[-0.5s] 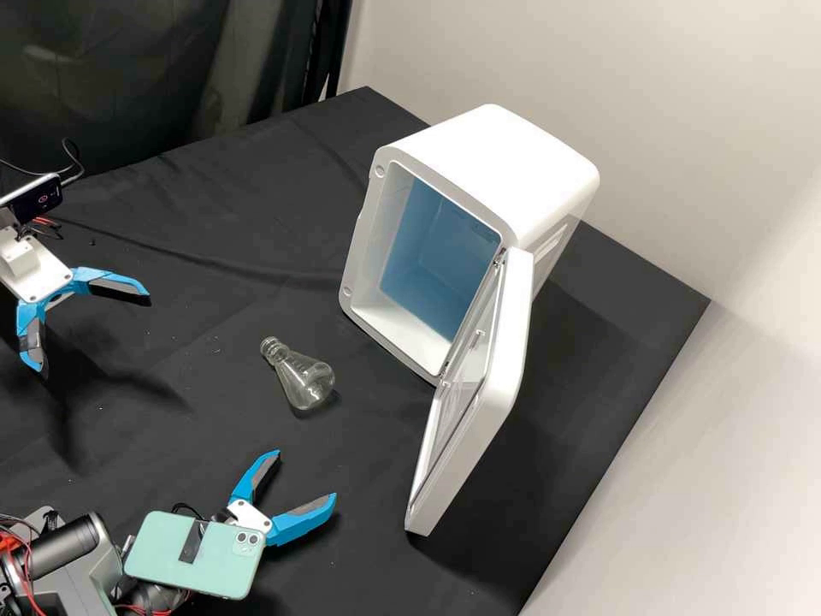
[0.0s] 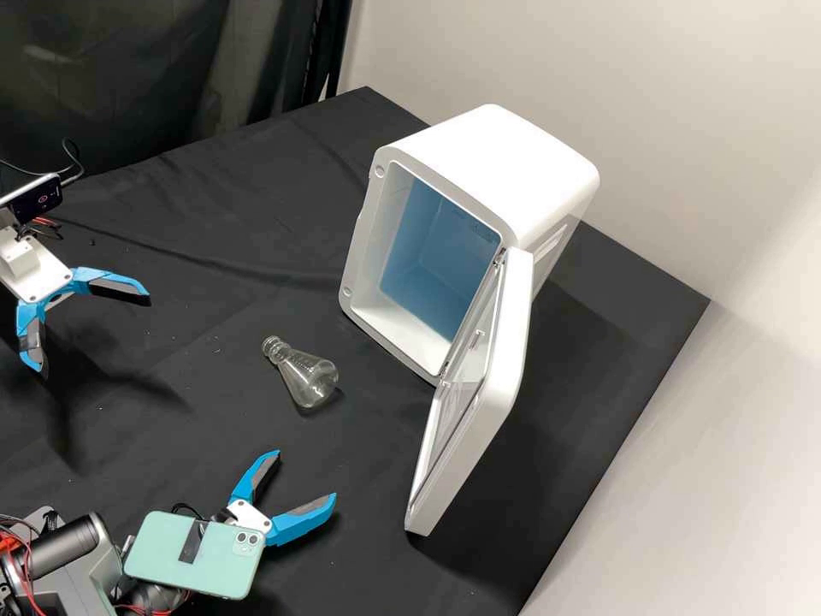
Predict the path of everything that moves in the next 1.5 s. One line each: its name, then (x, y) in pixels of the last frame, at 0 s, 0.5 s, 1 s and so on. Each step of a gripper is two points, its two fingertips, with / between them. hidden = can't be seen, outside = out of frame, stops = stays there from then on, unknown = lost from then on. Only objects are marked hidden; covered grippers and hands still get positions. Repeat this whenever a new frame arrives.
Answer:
robot's left gripper: (34, 361)/(142, 293) (34, 361)/(142, 293) (33, 353)/(141, 285) (31, 349)/(136, 277)

